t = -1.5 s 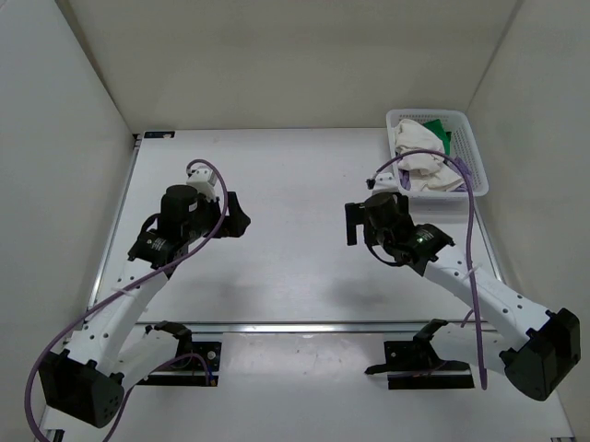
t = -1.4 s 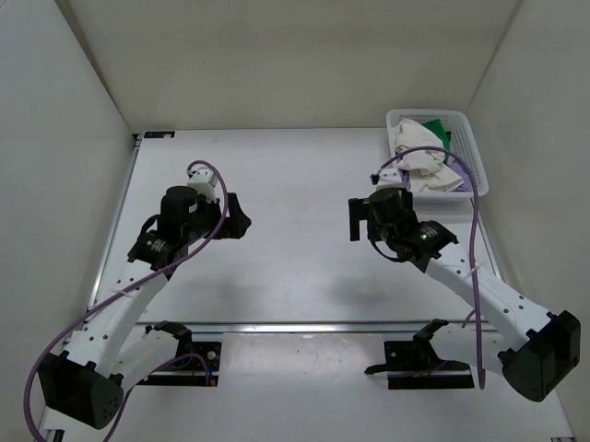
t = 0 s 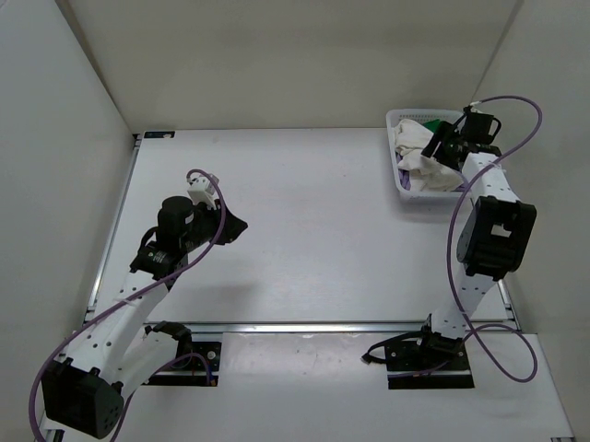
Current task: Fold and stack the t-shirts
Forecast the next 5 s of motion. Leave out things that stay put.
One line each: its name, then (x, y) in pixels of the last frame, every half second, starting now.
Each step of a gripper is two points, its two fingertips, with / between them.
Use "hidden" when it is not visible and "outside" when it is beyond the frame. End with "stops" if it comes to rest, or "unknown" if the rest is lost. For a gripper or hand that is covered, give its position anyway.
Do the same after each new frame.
white t-shirt: (424, 157) (424, 157) (424, 157) (424, 157) (425, 155) (397, 155) (356, 194) (318, 258) (309, 272) (307, 274) (306, 227)
robot's left gripper: (242, 223)/(247, 223) (241, 222)/(247, 223) (242, 222)/(248, 223) (241, 222)/(248, 223) (241, 222)/(248, 222) (235, 197)/(244, 195) (206, 197)/(222, 189) (226, 213)/(243, 207) (237, 254)/(258, 248) (268, 231)/(268, 231) (286, 137)/(303, 133)
robot's right gripper: (424, 153)/(438, 159) (427, 154)/(427, 154) (429, 135)/(443, 140) (417, 162)/(428, 166) (424, 154)/(424, 154) (390, 88)/(391, 88) (387, 68)/(387, 68) (390, 204)/(392, 204) (342, 213)/(354, 210) (334, 227)/(345, 224) (327, 247)/(337, 245)

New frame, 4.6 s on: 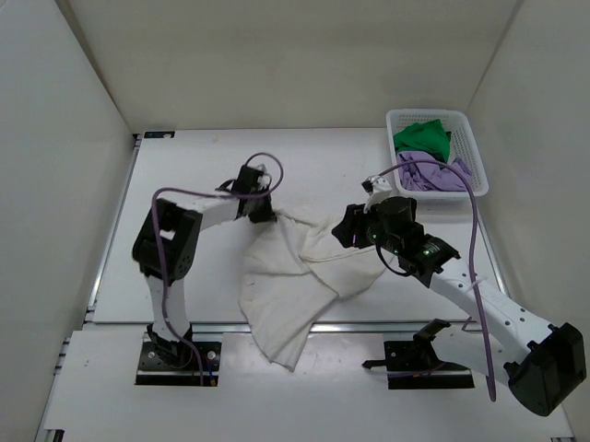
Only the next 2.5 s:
white t-shirt: (306, 274) (306, 211) (306, 210) (308, 207) (310, 204) (312, 201)
robot's left gripper: (275, 218)/(275, 218) (270, 158)/(292, 153) (222, 227)/(240, 219) (221, 252)/(237, 243) (235, 243)/(236, 243) (230, 202)/(231, 202)
robot's right gripper: (334, 231)/(345, 228) (323, 251)/(330, 249) (338, 238)/(348, 237) (348, 252)/(363, 251) (340, 249)/(357, 250) (348, 233)/(348, 233)

